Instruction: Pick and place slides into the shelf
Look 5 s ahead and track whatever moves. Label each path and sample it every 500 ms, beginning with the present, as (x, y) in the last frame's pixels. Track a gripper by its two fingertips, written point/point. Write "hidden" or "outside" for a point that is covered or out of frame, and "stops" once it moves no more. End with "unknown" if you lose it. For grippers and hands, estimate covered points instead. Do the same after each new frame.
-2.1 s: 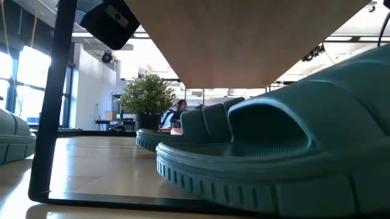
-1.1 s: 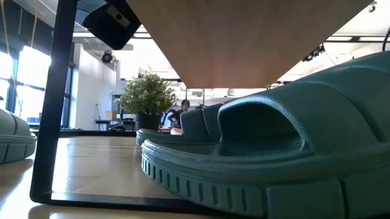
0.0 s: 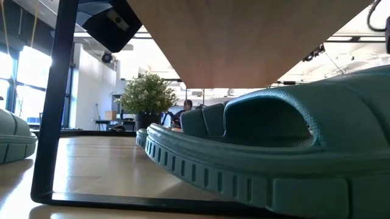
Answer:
green slide sandal: (290, 147) (281, 146) (271, 145) (259, 145) (257, 145) (256, 145) (256, 145) (251, 146) (243, 146) (240, 145) (238, 144)
robot's left gripper: outside outside (127, 0)/outside (128, 5)/outside (130, 9)/outside (112, 6)/outside (85, 72)/(47, 52) (86, 123)/(53, 117) (101, 123)/(71, 116) (111, 135)/(83, 129) (123, 134)/(101, 132)

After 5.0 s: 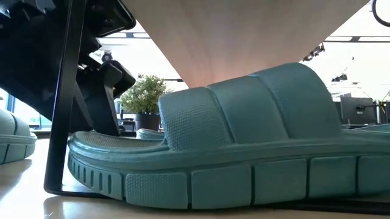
robot's left gripper: (123, 134)/(101, 132) (130, 137)/(115, 138) (129, 139)/(118, 141) (117, 143)/(101, 144) (125, 139)/(112, 141) (121, 143)/(111, 147) (111, 147)/(98, 152) (89, 111)/(74, 112) outside outside outside

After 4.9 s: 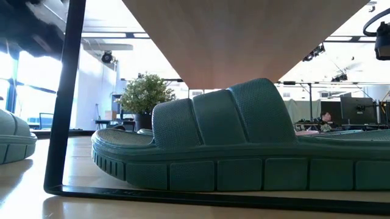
green slide sandal: (13, 137) (13, 137) (13, 137) (12, 132) (10, 127) (8, 114) (6, 65) (5, 26) hidden hidden hidden

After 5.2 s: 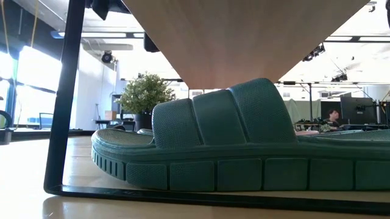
green slide sandal: hidden hidden hidden (215, 46) (214, 50) (215, 50) (216, 50) (216, 50) (226, 51) (236, 52) (238, 52)
robot's left gripper: (198, 5)/(198, 5) (198, 15)/(198, 15) (196, 22)/(196, 20) (190, 35)/(194, 21) (184, 48)/(189, 25) (180, 42)/(184, 20) (155, 38)/(151, 25) (151, 68)/(140, 66) (159, 61)/(148, 57) (168, 60)/(160, 56) (166, 64)/(157, 59)
robot's right gripper: outside (374, 38)/(374, 38) (345, 19)/(345, 19) (345, 21)/(345, 21) (348, 22)/(348, 22) (350, 22)/(350, 22) (345, 22)/(345, 22) (338, 21)/(338, 21) (339, 24)/(339, 24) (340, 27)/(340, 27) (346, 32)/(346, 32)

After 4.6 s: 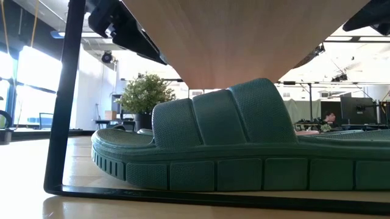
robot's left gripper: (169, 61)/(161, 56) (162, 65)/(153, 59) (34, 59)/(9, 26) outside outside outside outside outside outside outside outside
robot's right gripper: (344, 29)/(344, 29) (346, 32)/(346, 32) (347, 33)/(347, 33) (350, 31)/(350, 31) (350, 29)/(350, 29) (351, 30)/(351, 30) (351, 30)/(351, 30) (351, 30)/(351, 30) (351, 30)/(351, 30) (351, 30)/(351, 30) (350, 25)/(350, 25)

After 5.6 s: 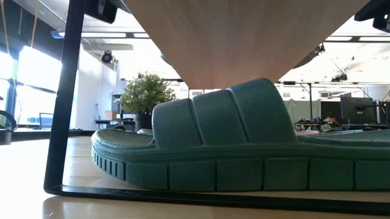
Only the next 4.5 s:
green slide sandal: (165, 4) (184, 9) (194, 13) (199, 19) (201, 24) stops
robot's left gripper: outside outside outside (168, 2)/outside (161, 9)/outside (155, 10)/outside (133, 14)/outside (111, 16)/outside (87, 58)/(70, 45) (92, 59)/(64, 43)
robot's right gripper: (358, 19)/(358, 19) (357, 19)/(357, 19) (357, 19)/(357, 19) (357, 19)/(357, 19) (360, 21)/(360, 21) (360, 22)/(360, 22) (363, 23)/(363, 23) (363, 24)/(363, 24) (361, 13)/(361, 13) (359, 11)/(359, 11)

